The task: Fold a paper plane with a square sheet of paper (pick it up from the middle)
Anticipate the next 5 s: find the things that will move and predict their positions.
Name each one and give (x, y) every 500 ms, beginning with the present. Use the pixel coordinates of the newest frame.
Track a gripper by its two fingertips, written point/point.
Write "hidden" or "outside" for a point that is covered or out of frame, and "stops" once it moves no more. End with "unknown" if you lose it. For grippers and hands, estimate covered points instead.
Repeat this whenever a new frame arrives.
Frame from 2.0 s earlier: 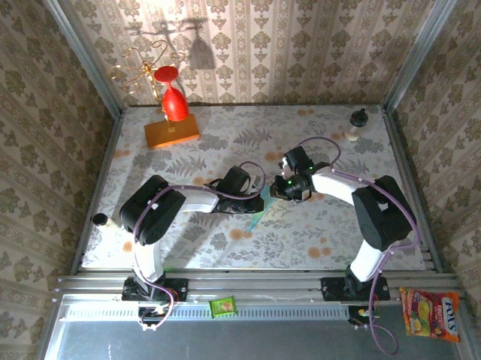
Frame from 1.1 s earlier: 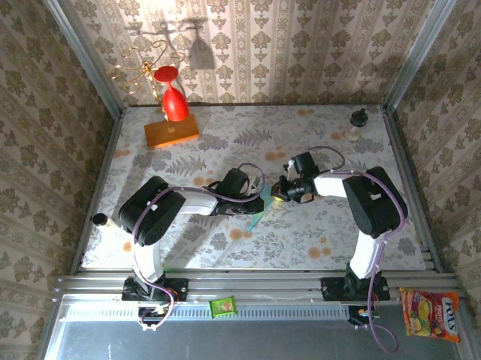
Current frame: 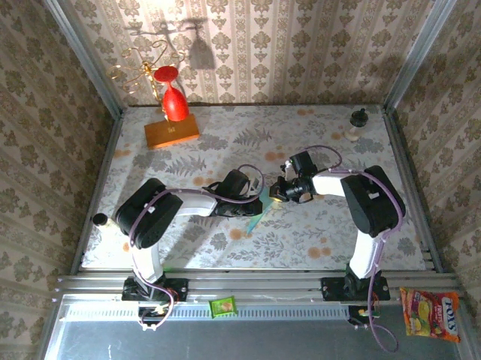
robot's left gripper: (261, 210)/(262, 210) (264, 206)/(264, 206) (268, 206)/(268, 206) (269, 206)/(269, 206) (261, 219)/(261, 219) (246, 217)/(251, 217) (202, 198)/(224, 193) (183, 203)/(205, 194) (183, 204)/(205, 195) stops
robot's right gripper: (270, 195)/(271, 195) (269, 195)/(269, 195) (269, 195)/(269, 195) (269, 195)/(269, 195) (269, 195)/(269, 195) (267, 192)/(272, 194) (262, 191)/(283, 193) (251, 203)/(271, 200) (259, 205)/(276, 201) (268, 202)/(277, 200) (273, 199)/(279, 198)

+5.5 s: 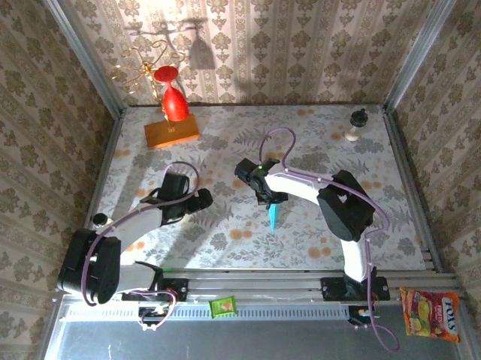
light blue folded paper plane: (271, 202) (256, 200) (247, 198) (255, 197) (256, 197) (255, 193) (254, 192) (253, 196) stops
robot's left gripper: (186, 208)/(208, 199) (183, 199)/(204, 190) (200, 197)/(220, 188) (233, 199)/(247, 193) (239, 197)/(245, 195) (238, 191)/(238, 191) (235, 190)/(235, 190) (236, 193)/(236, 193) stops
robot's right gripper: (277, 196)/(279, 195) (252, 177)/(253, 177) (257, 193)/(258, 193) (263, 194)/(265, 195) (265, 194)/(266, 194) (269, 186)/(270, 186) (271, 187)/(272, 188) (270, 193)/(273, 195) (262, 193)/(271, 194) (256, 200)/(266, 200) (251, 205)/(262, 205)

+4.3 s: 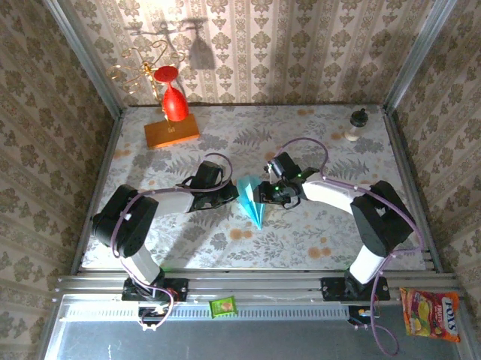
light blue folded paper plane: (252, 197) (252, 198) (251, 199) (251, 199) (251, 199) (253, 201) (254, 201) (255, 190) (256, 161) stops
robot's left gripper: (237, 194)/(237, 194) (237, 194)/(237, 194) (237, 194)/(238, 194) (238, 194)/(238, 194) (238, 194)/(238, 194) (220, 190)/(230, 185) (209, 197)/(226, 189) (204, 198)/(223, 189) (200, 200)/(222, 191) stops
robot's right gripper: (257, 198)/(267, 198) (254, 203)/(264, 204) (248, 208)/(259, 206) (250, 210)/(261, 207) (256, 209)/(262, 207) (257, 209)/(262, 208) (257, 210)/(262, 209) (259, 200)/(260, 200) (259, 168)/(260, 168) (259, 173)/(265, 173) (256, 173)/(266, 172)

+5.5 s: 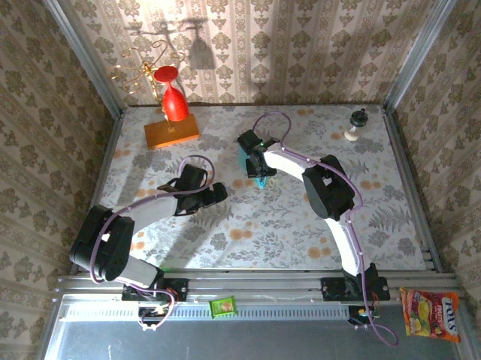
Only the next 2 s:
light blue folded paper plane: (253, 162) (257, 161) (260, 160) stops
robot's left gripper: (200, 204)/(222, 194) (195, 192)/(218, 184) (153, 170)/(180, 160) (127, 184)/(155, 177) (140, 173)/(167, 171)
robot's right gripper: (257, 172)/(268, 171) (257, 169)/(271, 168) (277, 141)/(301, 144) (338, 168)/(365, 177) (337, 168)/(364, 174)

